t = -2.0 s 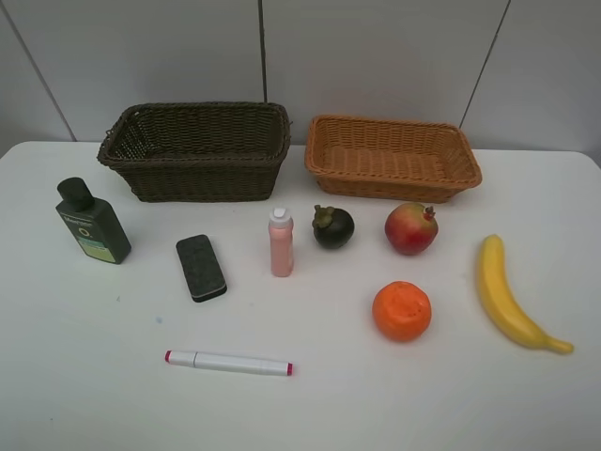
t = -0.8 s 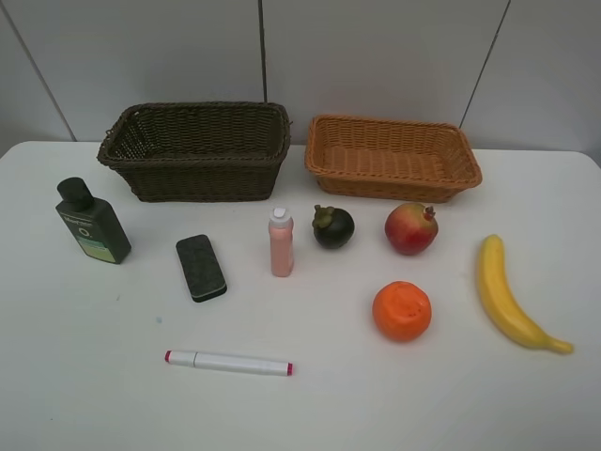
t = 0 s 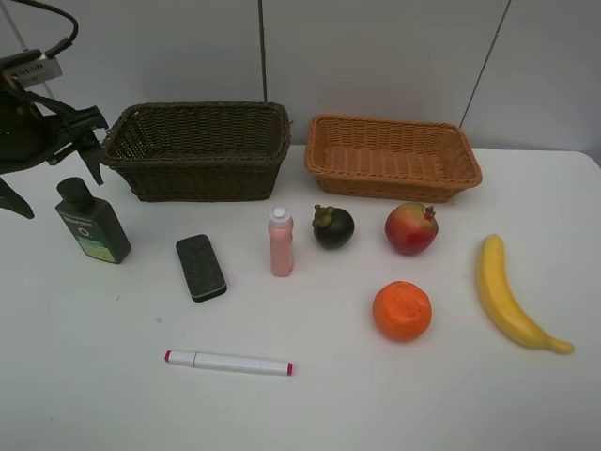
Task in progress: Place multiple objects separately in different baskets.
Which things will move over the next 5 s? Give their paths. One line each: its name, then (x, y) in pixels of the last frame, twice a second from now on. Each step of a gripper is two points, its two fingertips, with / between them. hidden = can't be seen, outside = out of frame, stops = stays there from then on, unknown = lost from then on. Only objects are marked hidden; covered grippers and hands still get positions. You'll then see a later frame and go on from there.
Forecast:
dark green bottle: (94, 223) (94, 223) (95, 223) (95, 221) (105, 170) (114, 120) (125, 87) (138, 107) (152, 127) (162, 141) (162, 141)
left gripper: (32, 217)/(100, 184) (58, 204)/(111, 166) (72, 228)/(123, 188) (77, 237)/(126, 200) (89, 183)/(129, 154) (100, 129)/(131, 108) (107, 90)/(134, 73) (100, 95)/(139, 77) (93, 100)/(143, 82) (91, 119)/(152, 100) (123, 186)/(182, 167)

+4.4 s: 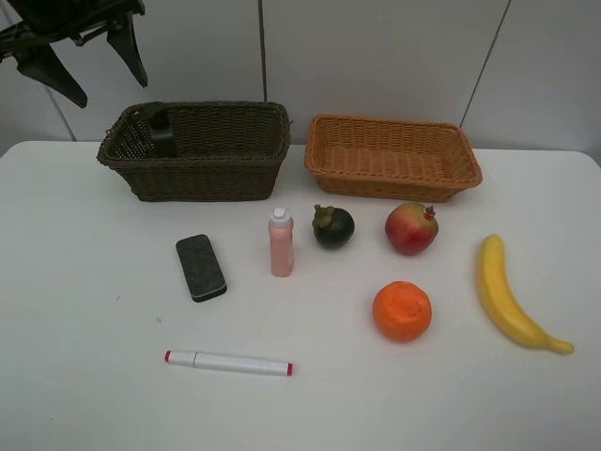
black board eraser: (201, 268) (201, 268) (201, 268) (195, 266) (195, 267) (195, 269) (194, 269) (202, 235) (235, 143) (240, 154) (240, 157)
left gripper: (85, 106)/(146, 86) (116, 173)/(176, 153) (148, 239)/(206, 220) (170, 269)/(225, 253) (169, 280)/(226, 265) (158, 282)/(216, 269) (162, 284)/(216, 272) (184, 247)/(222, 236) (215, 147)/(254, 131) (214, 122)/(264, 108) (226, 94)/(282, 76)

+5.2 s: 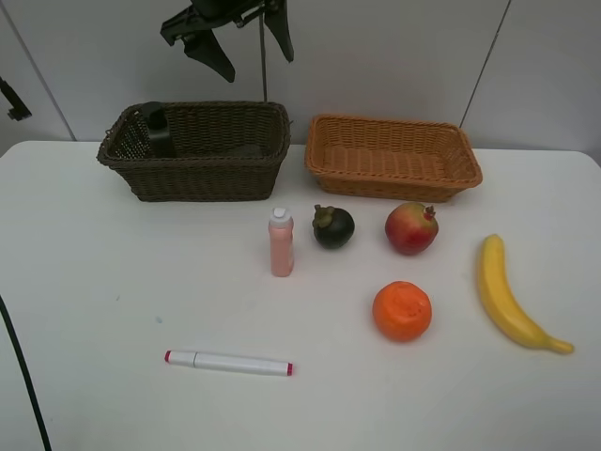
pink bottle with white cap: (281, 242) (281, 242) (281, 242) (281, 242) (280, 243) (284, 212) (279, 155) (242, 144) (208, 138) (192, 156) (192, 156)
left gripper: (232, 81)/(291, 61) (234, 137)/(297, 131) (237, 194)/(302, 200) (240, 241)/(302, 252) (250, 255)/(297, 264) (267, 227)/(294, 231) (263, 166)/(293, 169) (225, 148)/(260, 146) (194, 128)/(234, 123) (206, 102)/(250, 103) (261, 85)/(304, 103)

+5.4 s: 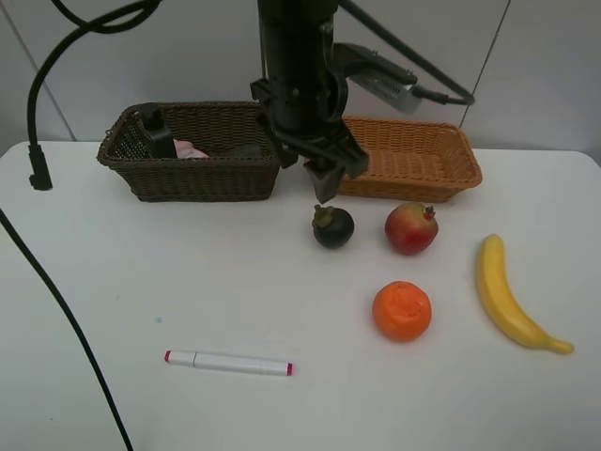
white marker with pink ends: (228, 363) (228, 363) (228, 363) (228, 363) (228, 363) (228, 363) (228, 362) (228, 357) (227, 354) (236, 329) (254, 224)
left gripper: (285, 167)/(322, 203) (263, 301)/(273, 340) (225, 359)/(231, 401) (244, 354)/(254, 394) (245, 356)/(254, 398) (241, 359)/(247, 399) (243, 362)/(245, 378) (252, 349)/(255, 364) (249, 345)/(253, 361) (255, 317)/(260, 331) (269, 211)/(278, 223)

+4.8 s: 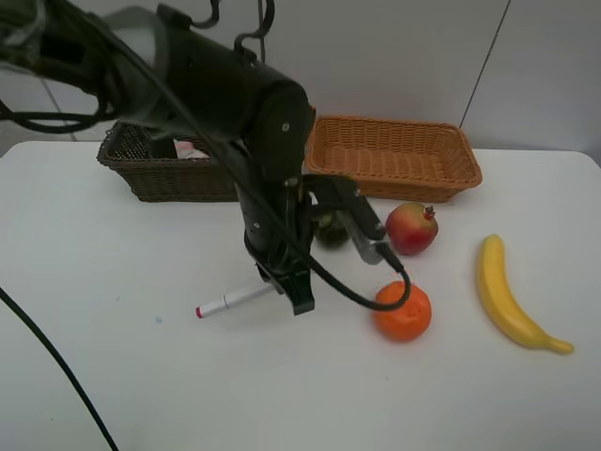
white marker with pink ends: (255, 290) (251, 90) (222, 89) (235, 135) (221, 158) stops
left gripper: (275, 279)/(282, 293) (254, 75)/(268, 84) (219, 79)/(234, 82) (231, 77)/(229, 91) (194, 65)/(209, 82) (72, 53)/(134, 73) (5, 28)/(67, 50) outside outside outside outside

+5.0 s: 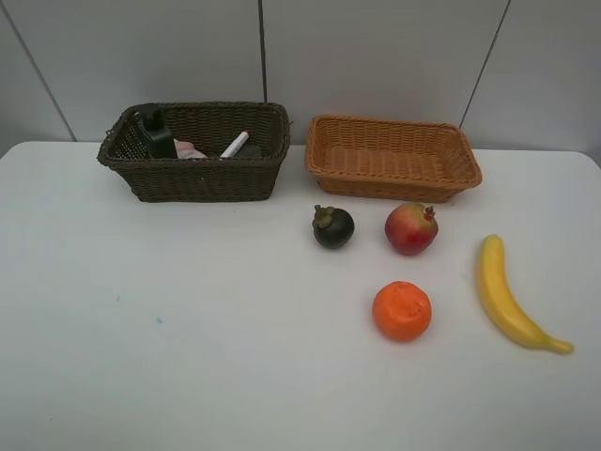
yellow banana: (509, 303) (509, 303) (509, 303) (509, 303) (509, 303) (509, 303) (509, 303) (509, 303) (507, 287) (497, 222) (488, 156)
right gripper: outside outside outside outside outside outside (469, 280)/(545, 275) (467, 283)/(537, 279) (456, 285)/(520, 283) (455, 224)/(509, 220) (454, 163)/(497, 157)

